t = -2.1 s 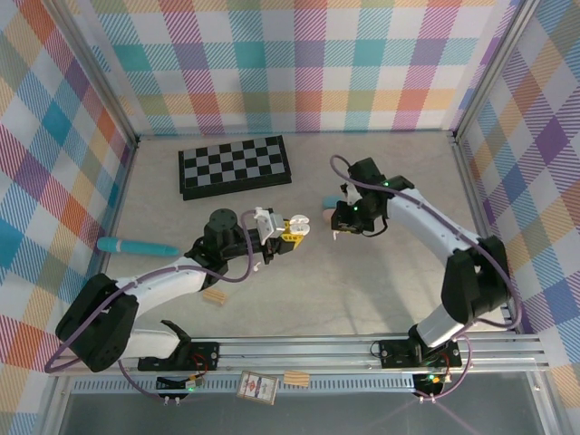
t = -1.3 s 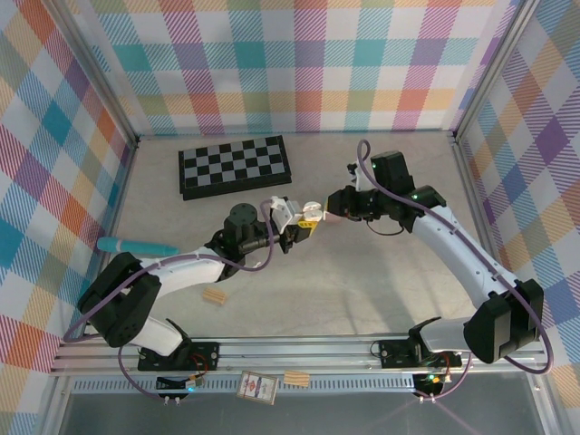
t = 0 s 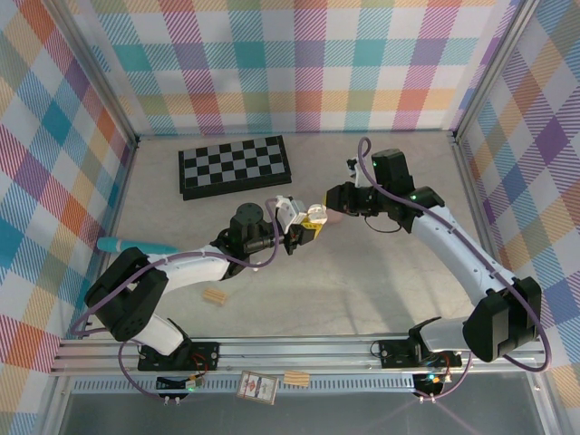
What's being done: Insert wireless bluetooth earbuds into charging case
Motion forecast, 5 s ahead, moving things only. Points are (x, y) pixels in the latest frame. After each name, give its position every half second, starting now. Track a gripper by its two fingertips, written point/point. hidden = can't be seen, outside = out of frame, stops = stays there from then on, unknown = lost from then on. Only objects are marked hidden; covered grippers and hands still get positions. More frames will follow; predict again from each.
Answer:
white round charging case: (317, 214) (316, 211) (314, 206) (302, 209) (298, 210) (295, 210) (294, 211) (294, 211) (294, 213) (300, 213) (314, 210)
white wireless earbud: (324, 209) (325, 209) (329, 207) hidden hidden (358, 262) (358, 262) (358, 263) (359, 261) hidden hidden
robot's left gripper: (320, 220)/(322, 225) (319, 218)/(321, 222) (318, 212)/(321, 216) (305, 215)/(308, 219) (303, 215)/(306, 219) (296, 215)/(300, 220) (294, 215)/(298, 220) (294, 215)/(297, 220) (295, 217)/(298, 221) (300, 218)/(303, 222) (316, 217)/(319, 221)
robot's right gripper: (325, 197)/(329, 198) (326, 198)/(330, 199) (331, 191)/(335, 191) (349, 228)/(353, 229) (358, 254)/(364, 255) (355, 241)/(371, 244) (356, 255)/(367, 256) (357, 259)/(366, 259) (360, 259)/(365, 259) (356, 236)/(362, 237) (351, 202)/(356, 202)

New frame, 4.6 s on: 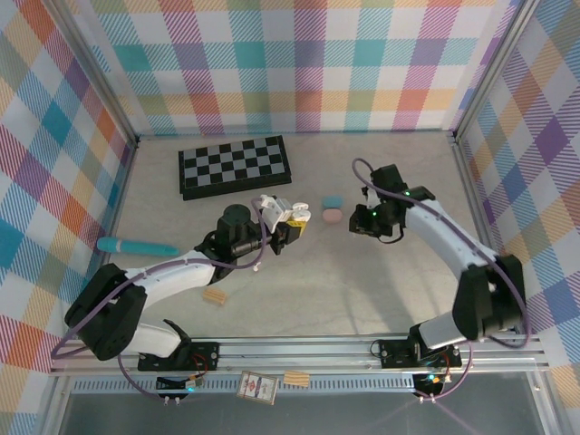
white round charging case: (301, 213) (317, 209) (324, 211) (324, 209) (324, 208) (323, 208) (323, 207) (323, 206) stops
robot's left gripper: (302, 218)/(305, 222) (319, 216)/(321, 220) (327, 217)/(329, 222) (327, 215)/(330, 220) (327, 215)/(330, 220) (327, 215)/(329, 219) (326, 215)/(329, 219) (327, 212)/(330, 217) stops
robot's right gripper: (355, 226)/(361, 227) (349, 200)/(354, 200) (335, 198)/(340, 198) (331, 201)/(336, 201) (329, 202)/(332, 202) (329, 202)/(332, 202) (328, 202)/(332, 203) (329, 200)/(332, 201) (329, 201)/(332, 201) (328, 204)/(334, 205) (329, 209)/(343, 211)

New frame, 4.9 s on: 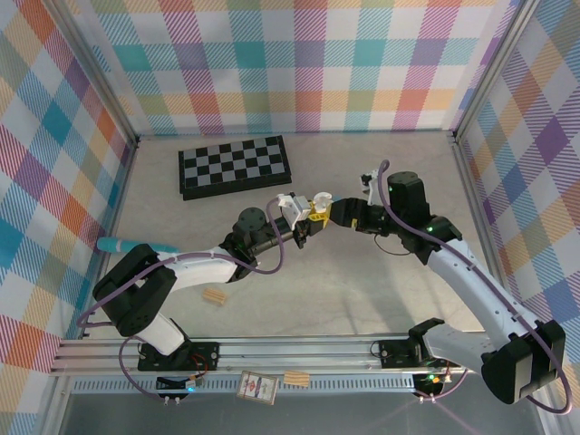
white round charging case: (322, 202) (323, 202) (305, 193) (271, 179) (236, 166) (216, 158) (216, 159) (216, 159) (221, 163) (230, 170) (239, 177)
white wireless earbud: (325, 205) (327, 204) (311, 195) (276, 181) (242, 166) (221, 158) (221, 159) (221, 159) (227, 163) (236, 171) (245, 178)
white wireless earbud: (256, 266) (256, 266) (256, 266) hidden hidden (256, 266) hidden hidden hidden hidden (327, 262)
robot's left gripper: (326, 208)/(329, 213) (326, 207)/(329, 212) (309, 197)/(313, 202) (242, 168)/(247, 171) (225, 163)/(229, 165) (219, 162)/(224, 164) (220, 163)/(225, 165) (220, 163)/(225, 165) (220, 164)/(225, 166) (237, 172)/(242, 175) (244, 178)/(248, 182)
robot's right gripper: (329, 208)/(342, 210) (335, 205)/(350, 208) (335, 207)/(351, 207) (292, 249)/(307, 238) (261, 265)/(261, 242) (258, 275)/(255, 256) (259, 274)/(257, 263) (258, 269)/(258, 265) (272, 268)/(272, 266) (321, 257)/(323, 255) (327, 255)/(338, 251)

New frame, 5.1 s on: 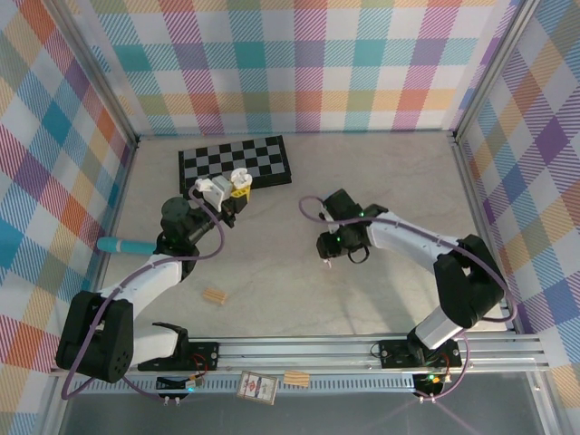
white round charging case: (241, 179) (244, 185) (247, 190) (248, 191) (248, 191) (266, 196) (296, 207) (303, 209) stops
white wireless earbud: (246, 179) (250, 186) (252, 191) (253, 192) (254, 193) (272, 198) (301, 211) hidden hidden hidden hidden
white wireless earbud: (327, 262) (327, 262) (329, 262) (330, 262) (331, 262) (324, 239) hidden hidden hidden hidden hidden
robot's left gripper: (245, 182)/(249, 186) (247, 189)/(251, 193) (250, 193)/(254, 197) (251, 194)/(255, 198) (252, 194)/(255, 199) (268, 200)/(271, 205) (299, 211)/(301, 216) (311, 216)/(313, 222) stops
robot's right gripper: (326, 248)/(337, 244) (325, 251)/(337, 246) (325, 259)/(335, 255) (326, 260)/(334, 257) (328, 259)/(333, 257) (321, 233)/(325, 231) (315, 206)/(319, 204) (312, 203)/(315, 200) (309, 200)/(312, 197) (309, 203)/(312, 200) (308, 206)/(311, 203)

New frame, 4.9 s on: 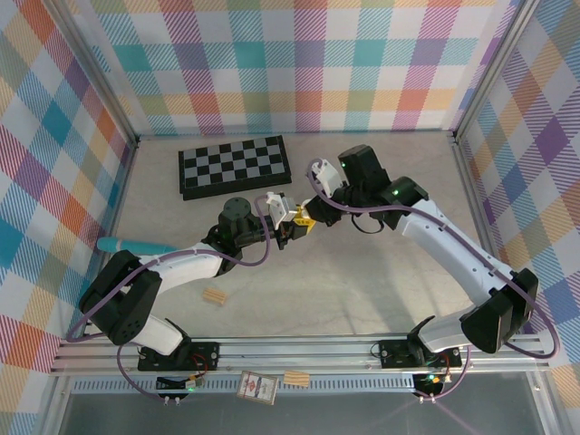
white round charging case: (307, 209) (307, 210) (307, 211) (308, 215) (307, 213) (304, 222) hidden (307, 221) (329, 219) (332, 229) (334, 239)
robot's left gripper: (314, 215)/(316, 220) (313, 216)/(315, 221) (314, 214)/(315, 219) (310, 216)/(312, 222) (310, 213)/(312, 218) (305, 221)/(306, 227) (303, 226)/(304, 232) (296, 209)/(305, 247) (283, 219)/(298, 252) (283, 220)/(298, 251) (222, 200)/(251, 219)
robot's right gripper: (308, 204)/(312, 201) (304, 211)/(313, 202) (309, 197)/(329, 183) (311, 193)/(333, 181) (320, 208)/(341, 192) (325, 235)/(329, 203) (307, 226)/(306, 215) (317, 219)/(318, 212) (329, 226)/(333, 225) (329, 238)/(342, 242) (353, 202)/(385, 201)

